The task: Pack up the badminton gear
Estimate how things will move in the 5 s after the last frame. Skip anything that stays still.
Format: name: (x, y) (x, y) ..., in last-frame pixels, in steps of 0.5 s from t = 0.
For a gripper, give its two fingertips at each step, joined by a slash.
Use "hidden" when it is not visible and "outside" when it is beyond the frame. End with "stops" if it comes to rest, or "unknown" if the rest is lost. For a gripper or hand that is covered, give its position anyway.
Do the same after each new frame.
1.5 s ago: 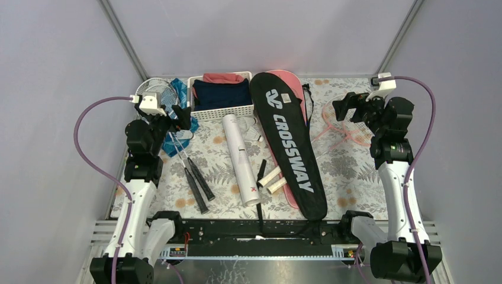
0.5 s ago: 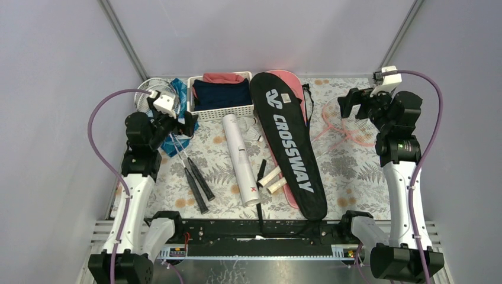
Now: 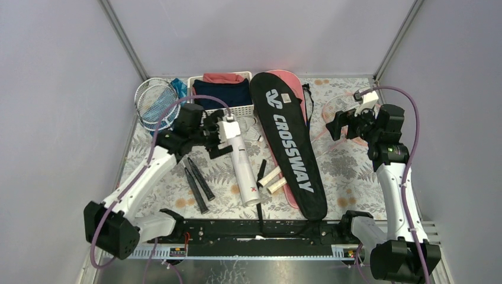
white shuttlecock tube: (241, 160) (238, 161) (236, 162) (234, 162) (241, 142) (241, 146) (240, 150) (239, 155) (235, 148) (235, 145) (230, 144)
clear tube cap: (252, 202) (254, 201) (257, 200) (260, 199) (283, 163) (283, 154) (282, 145) (282, 137) (285, 139) (287, 138) (295, 137)
robot's left gripper: (225, 126)/(231, 149) (250, 148)/(239, 167) (251, 161)/(234, 173) (246, 166)/(234, 176) (256, 140)/(250, 155) (249, 143)/(253, 159) (251, 146)/(256, 161) (252, 147)/(256, 162) (248, 142)/(250, 159) (247, 136)/(250, 154) (240, 136)/(243, 153)
robot's right gripper: (327, 124)/(347, 117) (326, 126)/(347, 119) (326, 128)/(346, 121) (326, 129)/(346, 122) (323, 128)/(342, 121) (311, 129)/(321, 115) (290, 140)/(294, 124) (282, 143)/(283, 135) (284, 147)/(284, 147) (287, 144)/(287, 144) (291, 142)/(291, 142)

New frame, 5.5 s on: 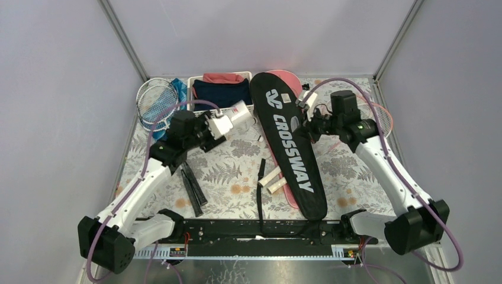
white shuttlecock tube: (206, 133) (178, 122) (178, 117) (178, 116) (175, 117) (174, 119) (177, 119) (184, 121) (205, 130) (224, 139) (226, 140)
clear tube cap: (296, 124) (254, 157) (232, 172) stops
white shuttlecock: (253, 137) hidden hidden hidden (253, 137) (253, 137) (251, 135) (252, 129) (265, 111) (275, 99) (270, 104)
robot's left gripper: (212, 123)/(220, 137) (180, 102)/(195, 110) (179, 97)/(194, 104) (179, 97)/(194, 105) (175, 98)/(191, 105) (175, 100)/(191, 107) (177, 100)/(192, 107) (189, 105)/(201, 114) (221, 115)/(228, 128) (238, 130)/(242, 143) (240, 131)/(244, 144)
robot's right gripper: (293, 133)/(293, 133) (252, 162)/(252, 162) (239, 180)/(243, 167) (242, 155)/(243, 138) (248, 144)/(245, 128) (254, 144)/(249, 132) (252, 137)/(252, 135) (250, 129)/(250, 129) (267, 105)/(267, 105) (274, 97)/(274, 97) (266, 110)/(266, 110)

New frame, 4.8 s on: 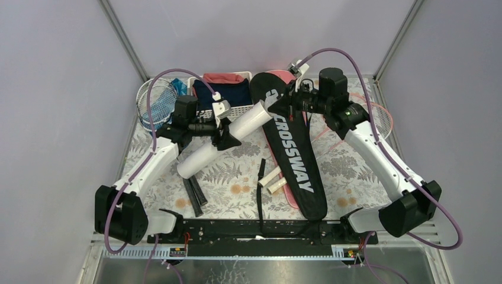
white shuttlecock: (271, 104) (267, 104) (267, 104) (266, 107) (265, 113) (265, 114) (264, 115) (264, 115) (265, 116) (266, 121) (267, 125)
robot's right gripper: (269, 108)/(269, 108) (262, 109)/(262, 109) (260, 110)/(260, 110) (260, 114)/(260, 113) (261, 121)/(263, 115) (263, 123)/(267, 112) (262, 128)/(267, 115) (263, 128)/(268, 112) (265, 126)/(270, 109) (268, 128)/(273, 110) (266, 141)/(270, 122)

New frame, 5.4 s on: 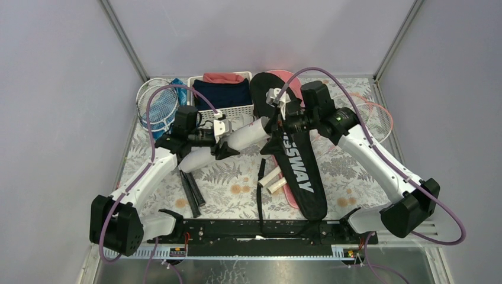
white shuttlecock tube: (225, 145) (225, 146) (223, 141) (216, 144) (207, 155) (204, 162) (203, 163) (203, 163) (205, 162) (209, 153) (215, 143)
white shuttlecock: (247, 122) (247, 122) hidden (247, 122) (247, 122) (247, 122) (247, 122) (247, 122) (250, 121) (266, 115) (278, 120)
robot's left gripper: (240, 137)/(242, 153) (241, 138)/(243, 153) (238, 132)/(242, 147) (229, 132)/(230, 149) (219, 149)/(220, 166) (214, 156)/(216, 174) (214, 156)/(216, 174) (214, 156)/(216, 174) (215, 156)/(216, 174) (218, 145)/(220, 162) (224, 134)/(226, 151)
robot's right gripper: (260, 152)/(262, 133) (253, 157)/(255, 138) (259, 151)/(263, 129) (274, 127)/(286, 106) (261, 118)/(277, 106) (239, 122)/(253, 110) (240, 125)/(250, 115) (245, 122)/(251, 116) (250, 119)/(250, 119) (258, 108)/(258, 108) (289, 114)/(289, 114)

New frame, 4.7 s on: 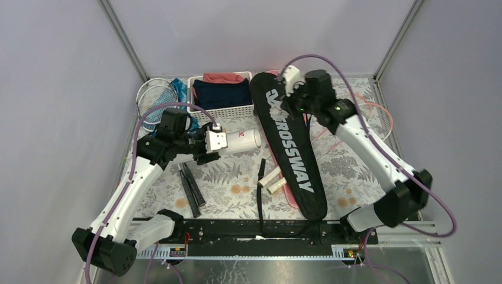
white shuttlecock tube: (212, 147) (217, 139) (222, 144) (223, 145) stops
white shuttlecock: (279, 111) (278, 129) (272, 133) (270, 131) (269, 130) (270, 131) hidden hidden hidden hidden hidden
robot's left gripper: (221, 139)/(222, 157) (227, 131)/(229, 148) (234, 138)/(235, 155) (239, 138)/(239, 154) (240, 138)/(241, 154) (241, 139)/(241, 155) stops
robot's right gripper: (280, 106)/(280, 106) (284, 121)/(284, 121) (273, 125)/(273, 125) (269, 127)/(270, 125) (267, 135)/(273, 122) (266, 139)/(274, 123) (263, 142)/(271, 126) (262, 145)/(269, 128) (262, 146)/(269, 128) (269, 143)/(277, 123) (267, 146)/(275, 127)

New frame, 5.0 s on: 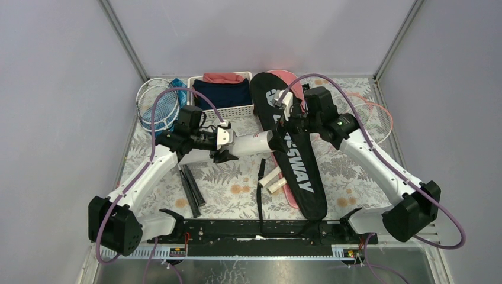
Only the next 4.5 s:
white shuttlecock tube: (226, 147) (226, 149) (226, 147) (222, 138) (216, 147) (214, 151) (214, 154) (213, 155) (213, 150) (213, 138)
white shuttlecock: hidden hidden hidden hidden (217, 126) (217, 126) (217, 126) (217, 126) (219, 129) (259, 92)
robot's left gripper: (241, 142)/(241, 158) (241, 143)/(240, 160) (242, 143)/(242, 159) (235, 128)/(240, 143) (229, 139)/(229, 157) (225, 146)/(224, 164) (225, 148)/(224, 166) (224, 147)/(223, 165) (224, 144)/(224, 161) (220, 129)/(224, 146)
robot's right gripper: (266, 146)/(274, 127) (260, 147)/(268, 130) (265, 143)/(274, 123) (276, 115)/(294, 97) (270, 105)/(288, 92) (239, 122)/(250, 114) (219, 125)/(228, 118) (215, 126)/(222, 120) (220, 128)/(220, 128) (256, 96)/(256, 96)

